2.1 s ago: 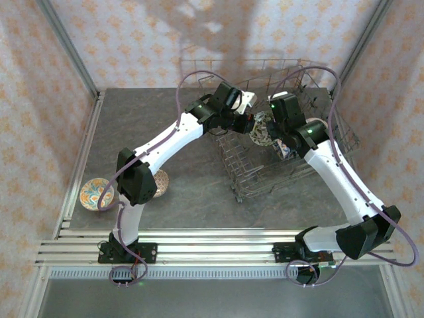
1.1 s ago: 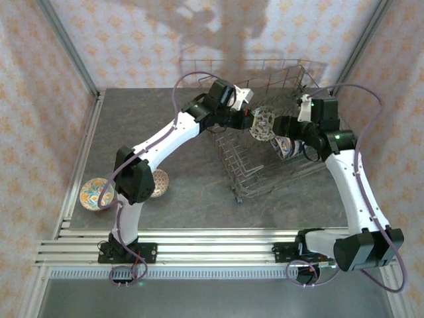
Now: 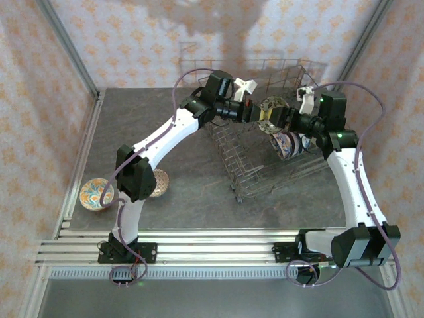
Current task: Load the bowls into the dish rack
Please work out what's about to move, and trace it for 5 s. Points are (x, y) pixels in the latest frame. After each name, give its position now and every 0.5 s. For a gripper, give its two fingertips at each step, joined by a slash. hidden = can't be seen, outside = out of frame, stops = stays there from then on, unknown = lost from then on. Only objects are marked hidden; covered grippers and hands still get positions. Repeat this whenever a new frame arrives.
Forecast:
pink bowl with black leaf pattern: (274, 115) (274, 116) (275, 120) (274, 121) (273, 122) (272, 124) (271, 130) (270, 136) (267, 140) (268, 144) (269, 143)
robot's left gripper: (263, 115)/(263, 115) (264, 117)/(264, 117) (264, 120)/(264, 120) (262, 122)/(262, 122) (262, 122)/(263, 122) (257, 123)/(264, 123) (249, 125)/(260, 125) (250, 124)/(257, 124) (250, 130)/(255, 130) (252, 132)/(256, 132) (253, 133)/(258, 133)
robot's right gripper: (270, 114)/(281, 116) (270, 116)/(280, 118) (272, 119)/(281, 121) (271, 122)/(282, 125) (272, 123)/(282, 126) (273, 125)/(282, 128) (274, 134)/(284, 137) (274, 138)/(283, 140) (272, 142)/(280, 145) (273, 145)/(280, 146) (277, 144)/(282, 144)

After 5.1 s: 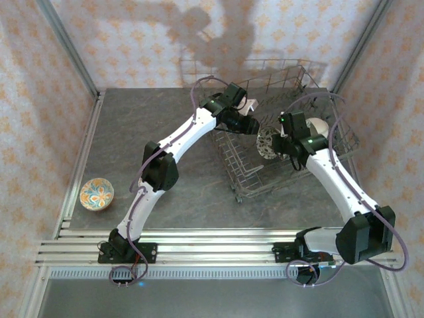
pink bowl with black leaf pattern: (270, 143) (271, 142) (270, 144) (268, 144) (265, 145) (263, 145) (260, 150) (255, 155) (250, 162) (246, 165) (245, 166)
grey wire dish rack: (276, 131) (276, 131) (276, 131) (274, 131) (271, 132) (270, 133) (268, 134) (267, 136) (262, 138) (255, 140) (252, 140)
robot's left gripper: (253, 132)/(258, 132) (252, 132)/(257, 133) (245, 129)/(254, 130) (237, 128)/(250, 129) (231, 129)/(245, 130) (228, 129)/(243, 131) (224, 132)/(239, 136) (220, 134)/(233, 140) (214, 125)/(232, 128) (187, 119)/(206, 114) (162, 134)/(182, 127)
robot's right gripper: (277, 142)/(283, 142) (277, 140)/(282, 139) (276, 137)/(280, 136) (273, 138)/(277, 137) (264, 142)/(272, 140) (259, 146)/(271, 141) (257, 149)/(270, 144) (253, 157)/(268, 150) (250, 158)/(268, 149) (247, 154)/(266, 146) (245, 152)/(264, 145)

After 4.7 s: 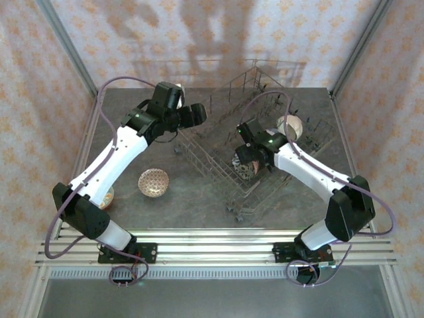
brown lattice-patterned bowl: (154, 183) (154, 183) (153, 182) (152, 179) (148, 175) (131, 129) (174, 99) (197, 96) (206, 98) (211, 99) (225, 100)
robot's left gripper: (182, 119)/(201, 113) (146, 149)/(166, 139) (151, 177)/(166, 165) (161, 178)/(166, 173) (158, 163)/(159, 163) (139, 112)/(139, 112) (183, 83)/(183, 83) (210, 78)/(210, 78) (214, 78)/(214, 78) (219, 79)/(220, 78) (212, 82)/(225, 68)
robot's right gripper: (245, 153)/(264, 145) (245, 152)/(264, 144) (250, 140)/(269, 133) (250, 140)/(270, 133) (252, 138)/(271, 131) (242, 123)/(262, 117) (224, 110)/(240, 104) (213, 103)/(227, 99) (218, 96)/(227, 95) (227, 94)/(227, 94) (235, 101)/(235, 101)

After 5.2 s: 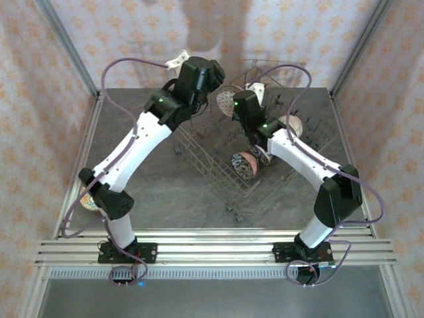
pink bowl with black leaf pattern: (244, 166) (244, 166) (244, 166) (244, 164) (243, 162) (243, 162) (244, 162) (244, 159) (244, 156) (244, 154) (242, 151)
brown lattice-patterned bowl: (231, 101) (255, 100) hidden hidden (266, 91) (267, 92) (267, 93) (270, 93) (272, 93) (274, 95) (274, 100)
grey wire dish rack: (252, 140) (252, 140) (252, 140) (252, 139) (253, 137) (254, 137) (255, 136) (256, 135) (257, 133) stops
robot's left gripper: (198, 81)/(214, 68) (163, 108)/(182, 98) (168, 129)/(184, 120) (180, 125)/(186, 122) (183, 118)/(185, 117) (185, 117)/(186, 116) (185, 116)/(186, 115) (186, 116)/(186, 115) (188, 111)/(189, 111) (190, 100)/(191, 99) (176, 96)/(191, 87)
robot's right gripper: (247, 104)/(247, 104) (270, 103)/(270, 103) (274, 105)/(274, 105) (277, 94)/(277, 94) (277, 87)/(277, 87) (274, 91)/(274, 91) (272, 92)/(272, 92) (261, 100)/(267, 98) (255, 100)/(268, 95) (268, 90)/(285, 87) (273, 100)/(291, 99)

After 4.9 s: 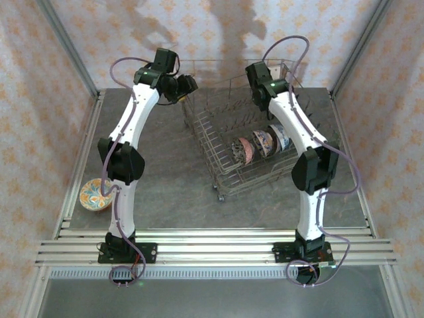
yellow and teal floral bowl: (97, 194) hidden (97, 194) (97, 194) (97, 194) (97, 194) (99, 192) (101, 192) (108, 189) (118, 182) (122, 172)
orange bowl with white inside: hidden hidden hidden hidden hidden (98, 196) (100, 194) (102, 195) (110, 192) (119, 187) (120, 186)
robot's left gripper: (183, 96)/(193, 89) (150, 97)/(172, 86) (106, 153)/(128, 137) (107, 182)/(122, 169) (108, 185)/(122, 175) (107, 188)/(119, 180) (111, 188)/(116, 185) (113, 185)/(114, 185) (123, 181)/(123, 181) (130, 174)/(130, 174) (125, 164)/(125, 164)
robot's right gripper: (271, 97)/(288, 95) (276, 112)/(294, 110) (268, 114)/(287, 112) (264, 120)/(282, 117) (264, 123)/(282, 119) (264, 122)/(282, 119) (263, 122)/(282, 119) (263, 122)/(281, 119) (262, 122)/(281, 119) (262, 124)/(280, 121) (258, 123)/(277, 120)

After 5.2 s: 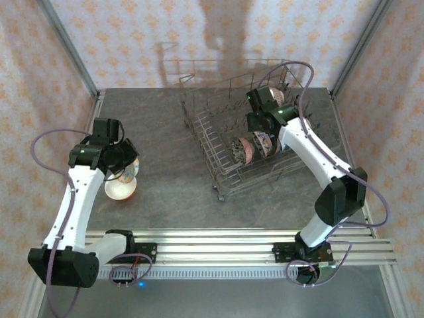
yellow and teal floral bowl: (123, 168) (150, 139) (178, 110) (183, 105) (188, 99) (193, 94) (211, 87) (238, 79) (259, 80) (262, 86) (260, 91)
robot's left gripper: (131, 157)/(131, 157) (151, 126)/(152, 126) (181, 100)/(181, 100) (189, 93)/(189, 93) (193, 88)/(193, 88) (197, 85)/(197, 85) (192, 81)/(204, 68) (165, 72)/(181, 60) (156, 106)/(173, 100) (151, 121)/(168, 115) (147, 124)/(163, 117)
robot's right gripper: (256, 122)/(274, 120) (222, 125)/(239, 120) (195, 129)/(209, 121) (194, 113)/(207, 108) (200, 104)/(205, 103) (207, 98)/(207, 98) (219, 97)/(219, 97) (255, 88)/(256, 88) (267, 87)/(267, 87) (270, 90)/(270, 90) (267, 92)/(267, 92)

